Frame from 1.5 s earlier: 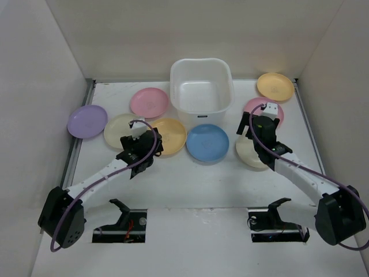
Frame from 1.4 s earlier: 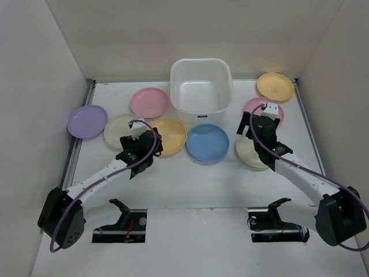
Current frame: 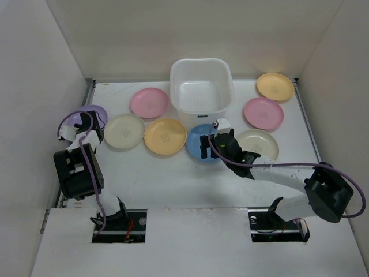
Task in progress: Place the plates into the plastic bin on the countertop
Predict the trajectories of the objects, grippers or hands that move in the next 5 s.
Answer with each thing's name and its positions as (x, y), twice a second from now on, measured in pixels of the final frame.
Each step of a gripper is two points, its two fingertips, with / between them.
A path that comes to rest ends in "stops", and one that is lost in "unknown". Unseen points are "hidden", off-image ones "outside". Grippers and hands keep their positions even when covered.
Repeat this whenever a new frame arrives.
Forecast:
purple plate: (88, 122) (89, 119) (90, 117) (91, 114) (100, 105) (132, 77) (182, 63) (201, 85) (201, 93) (200, 98) (199, 98)
robot's left gripper: (88, 148)/(90, 136) (92, 142)/(90, 132) (92, 138)/(90, 126) (94, 134)/(94, 124) (95, 128)/(95, 127) (103, 99)/(103, 98) (159, 71)/(160, 70) (182, 85)/(183, 84) (185, 90)/(187, 90) (179, 87)/(198, 89) (151, 77)/(176, 76)
robot's right gripper: (201, 146)/(219, 141) (197, 149)/(215, 144) (195, 154)/(213, 148) (194, 154)/(211, 149) (192, 154)/(210, 149) (200, 142)/(219, 139) (228, 130)/(247, 133) (231, 131)/(250, 135) (245, 127)/(263, 135) (258, 136)/(273, 147) (270, 150)/(282, 162)

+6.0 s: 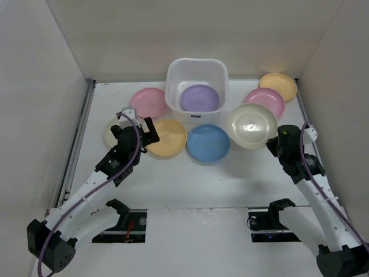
cream plate: (253, 126) (221, 84) (204, 84) (199, 94) (200, 98) stops
pink plate: (264, 105) (264, 105) (264, 105) (264, 105) (264, 105) (264, 105) (264, 105) (264, 103) (264, 100) (255, 69) (207, 69)
robot's left gripper: (131, 132)/(154, 127) (129, 146)/(150, 139) (123, 150)/(144, 141) (123, 151)/(143, 143) (128, 151)/(148, 143) (132, 150)/(151, 142) (130, 149)/(150, 141) (130, 150)/(149, 142) (129, 150)/(149, 142) (129, 150)/(149, 142) (121, 154)/(140, 143)
robot's right gripper: (270, 140)/(270, 140) (239, 85)/(239, 85) (223, 85)/(223, 85) (214, 87)/(223, 89) (244, 93)/(257, 99) (270, 125)/(281, 135) (271, 121)/(279, 132) (272, 119)/(275, 124) (273, 121)/(273, 121) (271, 85)/(271, 85) (223, 75)/(223, 75)

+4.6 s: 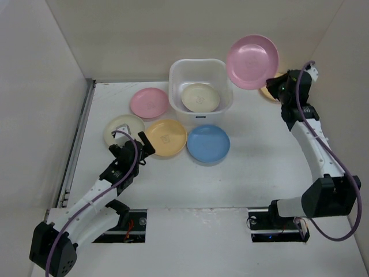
pink plate: (253, 62) (201, 70) (197, 90) (200, 95) stops
cream plate: (124, 132) (124, 132) (124, 132) (124, 132) (124, 132) (125, 132) (125, 132) (118, 111) (175, 76) (201, 78) (201, 93)
robot's left gripper: (129, 150)/(149, 142) (121, 154)/(139, 143) (114, 160)/(130, 145) (110, 167)/(121, 150) (111, 162)/(118, 146) (110, 155)/(115, 142) (113, 148)/(114, 147) (107, 127)/(107, 125) (157, 82)/(159, 81) (184, 80)/(185, 79) (183, 92)/(190, 90)
robot's right gripper: (268, 80)/(268, 80) (222, 78)/(222, 78) (214, 89)/(216, 89) (210, 91)/(223, 93) (214, 104)/(228, 105) (219, 109)/(233, 110) (222, 113)/(236, 115) (227, 120)/(241, 122) (236, 133)/(250, 137) (237, 141)/(250, 145) (235, 145)/(248, 149)

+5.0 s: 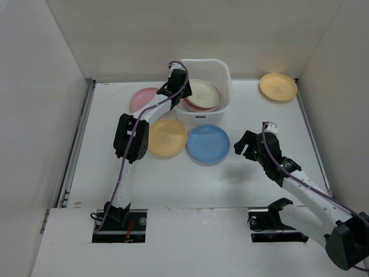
blue plate: (208, 143) (208, 143) (206, 144) (198, 152) (199, 115) (202, 87) (200, 92) (201, 95) stops
yellow plate: (165, 138) (165, 138) (165, 138) (160, 137) (157, 137) (157, 137) (157, 137) (157, 137) (157, 137) (157, 134) (157, 114)
robot's left gripper: (183, 92)/(190, 90) (184, 72)/(206, 73) (162, 103)/(186, 103) (140, 131)/(162, 127) (130, 146)/(150, 138) (126, 153)/(145, 143) (124, 158)/(141, 147) (130, 157)/(143, 144) (137, 149)/(143, 143) (142, 143)/(143, 142) (125, 129)/(126, 128)
robot's right gripper: (235, 145)/(248, 149) (226, 153)/(239, 157) (220, 150)/(225, 152) (215, 163)/(215, 163) (223, 112)/(223, 112) (218, 77)/(218, 77) (214, 87)/(221, 88) (214, 85)/(230, 86) (217, 109)/(232, 109) (219, 117)/(234, 117) (221, 126)/(235, 126)

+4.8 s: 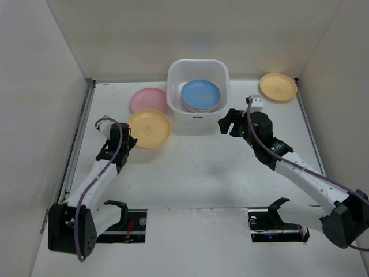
yellow plate: (149, 128) (172, 89) (190, 85) (201, 91) stops
yellow plate: (278, 87) (278, 87) (278, 87) (278, 87) (278, 87) (278, 87) (278, 87) (279, 86) (272, 88) (226, 72) (202, 79)
robot's left gripper: (130, 138)/(131, 138) (146, 96)/(147, 95) (179, 78)/(181, 78) (184, 87)/(192, 86) (172, 80)/(194, 80) (141, 127)/(163, 123) (135, 130)/(156, 124) (131, 131)/(152, 125) (128, 132)/(149, 125) (126, 139)/(146, 131) (120, 144)/(140, 135)
robot's right gripper: (219, 120)/(233, 121) (232, 128)/(247, 131) (239, 127)/(253, 130) (246, 124)/(259, 131) (266, 108)/(278, 118) (286, 96)/(291, 108) (284, 93)/(285, 104) (282, 99)/(282, 102) (278, 106)/(278, 106) (237, 79)/(237, 79) (215, 87)/(215, 87)

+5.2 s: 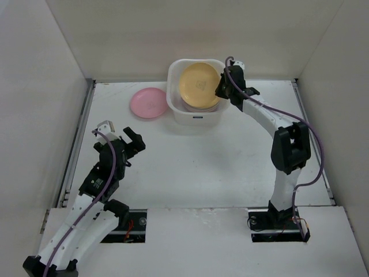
pink plate: (149, 103) (149, 103) (149, 103) (149, 103) (149, 103) (145, 105) (139, 108) (155, 102) (178, 95) (202, 87) (202, 90)
robot's left gripper: (120, 144)/(140, 135) (118, 149)/(137, 138) (127, 148)/(141, 134) (132, 123)/(141, 108) (135, 118)/(140, 107) (136, 114)/(138, 110) (129, 120)/(130, 118) (141, 83)/(142, 82) (180, 81)/(181, 80) (185, 83)/(188, 82) (179, 81)/(198, 82)
robot's right gripper: (217, 90)/(218, 90) (219, 86)/(222, 87) (211, 88)/(223, 90) (208, 106)/(222, 106) (215, 115)/(229, 116) (221, 119)/(235, 119) (227, 122)/(241, 124) (236, 134)/(250, 138) (241, 138)/(255, 142) (240, 140)/(254, 144) (239, 141)/(253, 145)

